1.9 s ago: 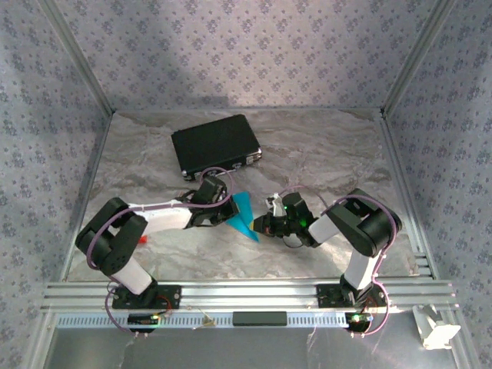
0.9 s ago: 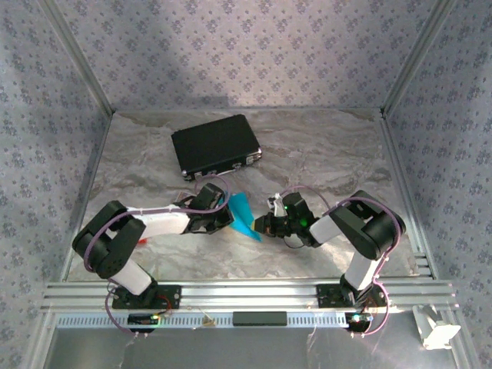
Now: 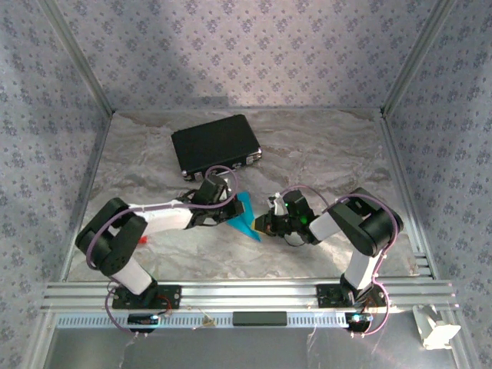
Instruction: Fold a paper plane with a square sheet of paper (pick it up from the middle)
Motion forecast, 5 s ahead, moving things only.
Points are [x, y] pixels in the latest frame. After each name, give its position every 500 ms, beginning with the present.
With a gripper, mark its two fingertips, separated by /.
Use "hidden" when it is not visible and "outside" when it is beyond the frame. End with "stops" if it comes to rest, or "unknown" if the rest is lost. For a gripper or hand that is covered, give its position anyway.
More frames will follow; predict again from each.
robot's left gripper: [243, 210]/[243, 210] [243, 208]/[243, 208] [244, 209]/[244, 209] [241, 205]/[243, 204] [232, 216]/[233, 216] [234, 218]/[234, 218] [228, 222]/[228, 222] [232, 215]/[233, 215] [242, 211]/[243, 211] stops

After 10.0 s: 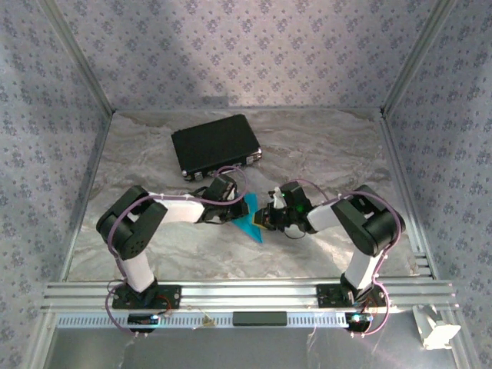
robot's right gripper: [252, 221]/[253, 222] [256, 229]/[256, 229] [258, 232]/[260, 234] [259, 234]/[260, 235] [262, 238]/[263, 238] [264, 239]/[265, 240] [264, 240]/[265, 240] [266, 242]/[266, 242] [266, 244]/[267, 244] [267, 247]/[268, 248] [271, 243]/[271, 243]

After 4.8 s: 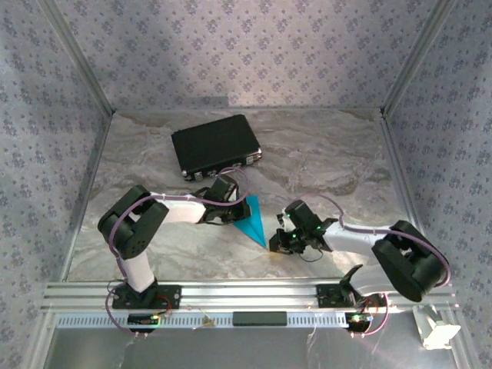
robot's right gripper: [269, 249]/[270, 249] [258, 227]/[258, 227] [252, 230]/[252, 230] [256, 235]/[256, 235] [266, 246]/[266, 246] [275, 252]/[275, 252] [256, 228]/[256, 228] stops

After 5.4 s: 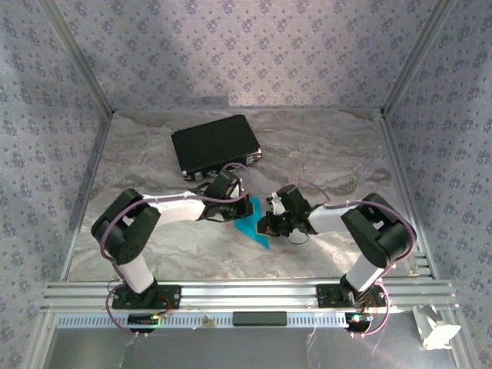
robot's left gripper: [252, 212]/[252, 212] [247, 211]/[247, 211] [241, 204]/[241, 204] [238, 200]/[238, 200] [232, 189]/[232, 189] [251, 203]/[251, 203] [249, 210]/[249, 210] stops
robot's right gripper: [257, 232]/[257, 232] [257, 232]/[257, 232] [257, 232]/[257, 232] [258, 231]/[258, 231] [258, 232]/[258, 232] [259, 231]/[259, 232] [261, 231]/[261, 231] [251, 224]/[251, 224] [265, 239]/[265, 239] [277, 252]/[277, 252] [280, 247]/[282, 248]

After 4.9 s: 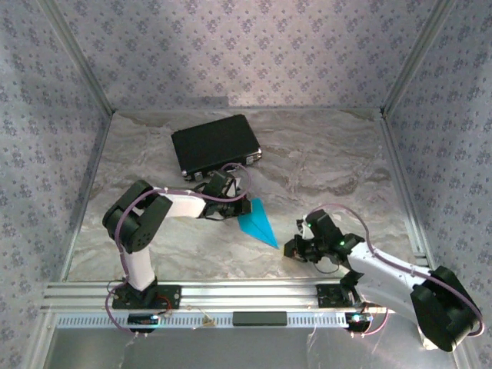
blue folded paper: [255, 221] [255, 221] [255, 220] [255, 219] [256, 218] [263, 205] [272, 191] [273, 196] [272, 203] [266, 218] [264, 221]
robot's left gripper: [250, 210]/[250, 210] [250, 210]/[250, 210] [250, 209]/[250, 209] [250, 209]/[250, 209] [250, 209]/[250, 209] [237, 199]/[250, 195] [217, 185]/[234, 183] [190, 187]/[212, 182] [182, 190]/[204, 184] [181, 195]/[202, 187] [196, 197]/[211, 192]
robot's right gripper: [283, 253]/[284, 253] [275, 246]/[281, 249] [275, 243]/[280, 246] [272, 234]/[276, 237] [273, 233]/[273, 233] [281, 222]/[281, 222] [288, 214]/[288, 214] [293, 212]/[294, 212] [279, 228]/[279, 228] [259, 233]/[269, 227] [264, 233]/[264, 233]

